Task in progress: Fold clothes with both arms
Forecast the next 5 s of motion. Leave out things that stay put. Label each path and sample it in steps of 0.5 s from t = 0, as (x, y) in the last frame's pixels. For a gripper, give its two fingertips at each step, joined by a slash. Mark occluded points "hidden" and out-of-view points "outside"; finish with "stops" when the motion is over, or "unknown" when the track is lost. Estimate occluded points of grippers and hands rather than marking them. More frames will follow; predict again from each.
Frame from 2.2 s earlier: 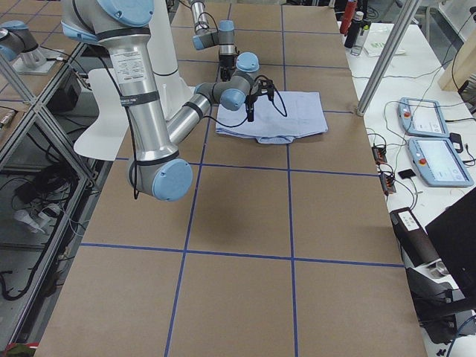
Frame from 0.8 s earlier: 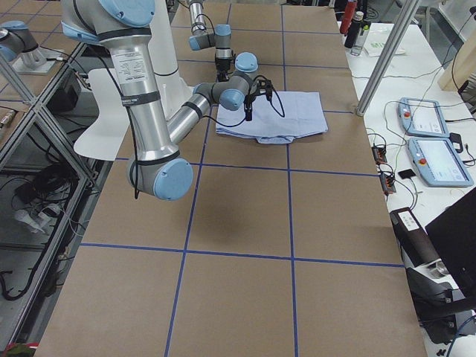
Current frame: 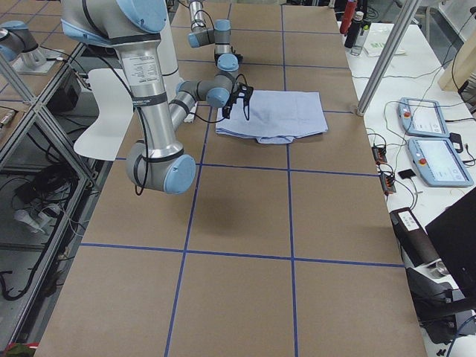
light blue shirt: (272, 115) (272, 115) (272, 115) (272, 115) (272, 115) (272, 115) (272, 115) (273, 116) (272, 116) (266, 113) (260, 111)
robot's left gripper: (223, 92)/(223, 92) (223, 92)/(223, 92) (223, 92)/(223, 93) (223, 92)/(223, 92) (223, 92)/(223, 92) (223, 92)/(223, 92) (223, 92)/(223, 92) (223, 92)/(223, 92) (224, 92)/(224, 92) (224, 89)/(224, 89) (218, 79)/(219, 79)
robot's right gripper: (235, 104)/(229, 118) (225, 111)/(217, 123) (221, 117)/(212, 128) (221, 119)/(212, 130) (222, 120)/(214, 131) (223, 120)/(214, 131) (222, 123)/(215, 132) (222, 126)/(217, 132) (221, 127)/(220, 127) (221, 120)/(221, 120) (216, 107)/(216, 108)

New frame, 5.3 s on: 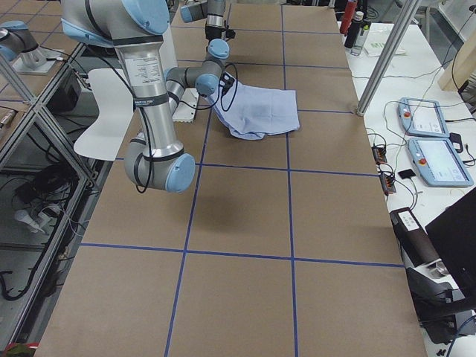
light blue shirt: (257, 109) (248, 110) (249, 111) (252, 112) (255, 113) (259, 113) (264, 113) (269, 114) stops
robot's left gripper: (211, 70)/(211, 70) (207, 65)/(207, 65) (222, 67)/(222, 67) (244, 71)/(244, 71) (258, 78)/(258, 78) (266, 80)/(266, 80) (272, 79)/(272, 79) (276, 83)/(276, 83) (276, 84)/(277, 84) (279, 76)/(285, 78) (284, 59)/(288, 62)
robot's right gripper: (205, 96)/(205, 97) (202, 89)/(202, 90) (223, 90)/(223, 91) (239, 97)/(239, 98) (249, 105)/(249, 105) (263, 106)/(263, 106) (275, 106)/(275, 107) (280, 108)/(280, 109) (284, 106)/(281, 110) (290, 98)/(280, 110) (290, 96)/(283, 110)

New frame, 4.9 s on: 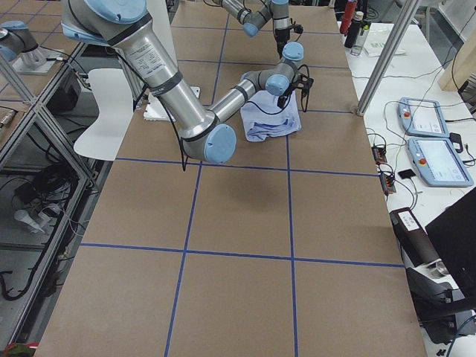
robot's left gripper: (282, 63)/(287, 66) (292, 35)/(292, 40) (294, 7)/(291, 14) outside outside outside outside outside stops
robot's right gripper: (289, 95)/(282, 108) (297, 111)/(293, 127) (292, 133)/(295, 149) (279, 173)/(285, 193) (267, 194)/(271, 219) (260, 209)/(261, 234) (259, 213)/(260, 238) (259, 214)/(260, 239) (258, 215)/(258, 241) stops

